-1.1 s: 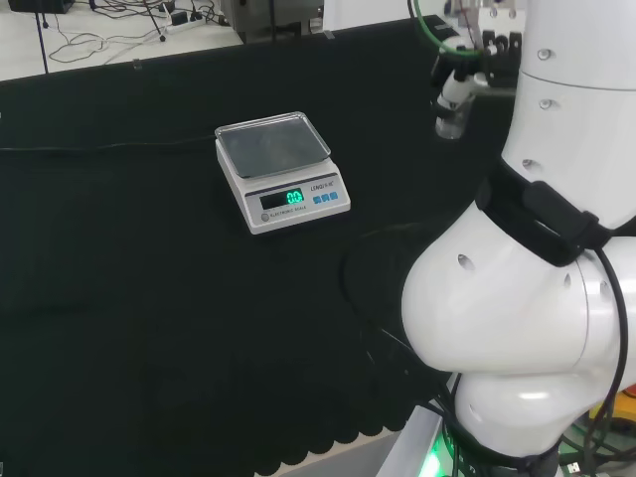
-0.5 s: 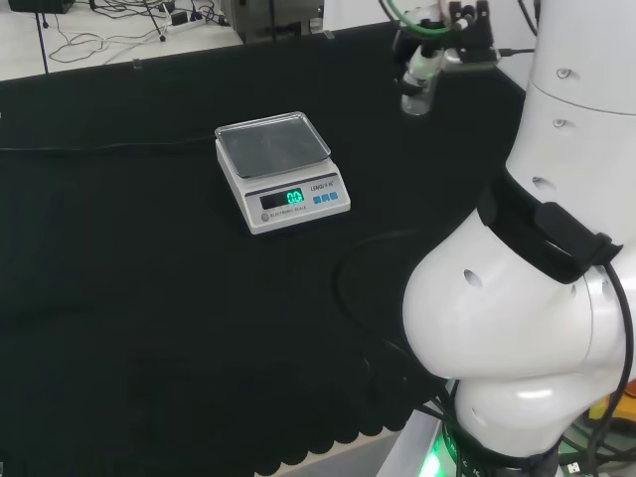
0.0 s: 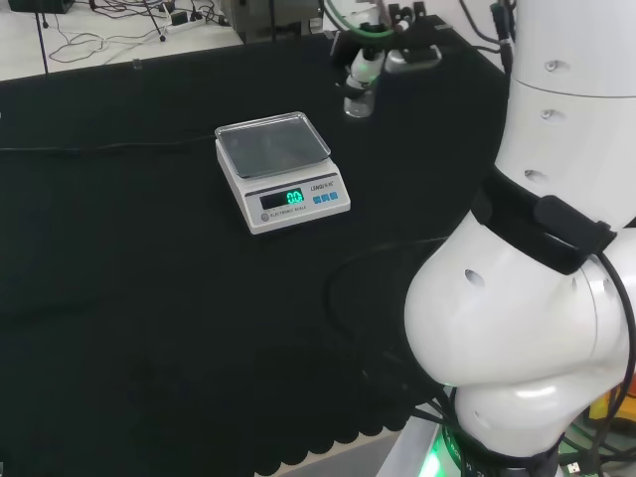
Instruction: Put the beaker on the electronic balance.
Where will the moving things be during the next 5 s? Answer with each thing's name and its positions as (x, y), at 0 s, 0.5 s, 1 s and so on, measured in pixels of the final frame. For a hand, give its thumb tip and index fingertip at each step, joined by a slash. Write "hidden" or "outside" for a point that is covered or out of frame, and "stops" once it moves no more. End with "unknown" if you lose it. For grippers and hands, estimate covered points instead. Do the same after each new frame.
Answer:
clear glass beaker: (361, 91) (316, 100) (279, 116) (265, 132) (268, 138) (271, 144) (271, 145) (267, 143) stops
five-fingered robot hand: (351, 92)/(340, 66) (307, 101)/(295, 76) (271, 117)/(259, 96) (257, 132)/(244, 114) (259, 136)/(247, 119) (260, 140)/(249, 125) (261, 139)/(240, 123) (256, 130)/(237, 110) (260, 124)/(245, 101) (267, 112)/(254, 88) (282, 77)/(269, 55)

